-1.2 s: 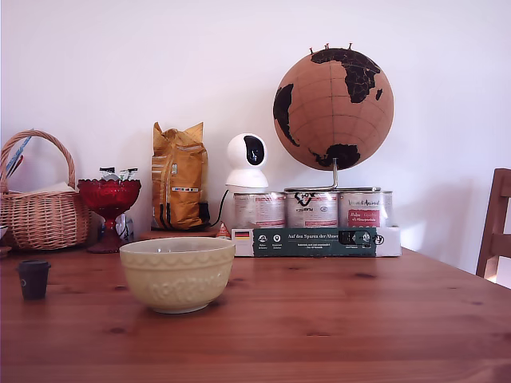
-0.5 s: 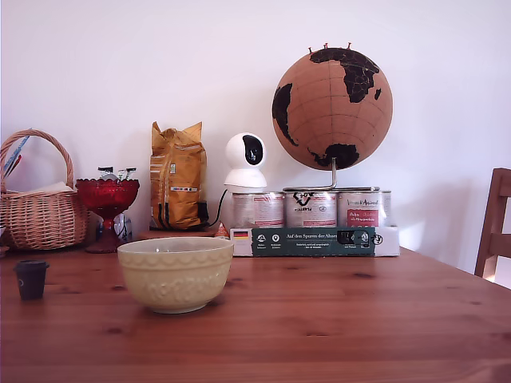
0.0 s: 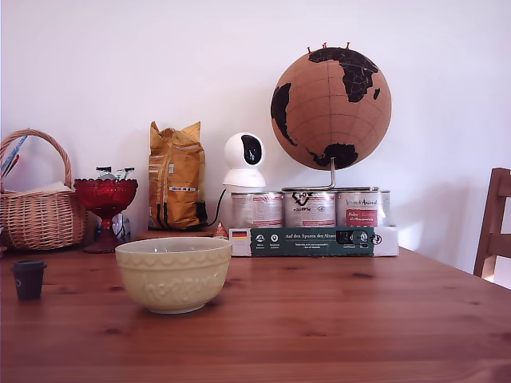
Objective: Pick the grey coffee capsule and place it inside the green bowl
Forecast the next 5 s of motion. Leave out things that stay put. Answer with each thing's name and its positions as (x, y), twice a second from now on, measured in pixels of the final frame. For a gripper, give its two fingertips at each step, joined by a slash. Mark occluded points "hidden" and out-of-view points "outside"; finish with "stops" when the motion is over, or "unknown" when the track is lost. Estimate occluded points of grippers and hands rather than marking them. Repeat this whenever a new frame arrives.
grey coffee capsule: (29, 279) (30, 279) (30, 279) (30, 279) (42, 270) (73, 247) (120, 211) (154, 187) (141, 215) (142, 235) hidden
black robot gripper: outside (4, 196)/(26, 189) (13, 223)/(56, 219) (20, 262)/(58, 258) (35, 267)/(66, 262) (65, 242)/(93, 236) (112, 206)/(141, 199) (145, 181)/(176, 175) (132, 208)/(167, 205) (136, 233)/(169, 229) (135, 228)/(160, 222)

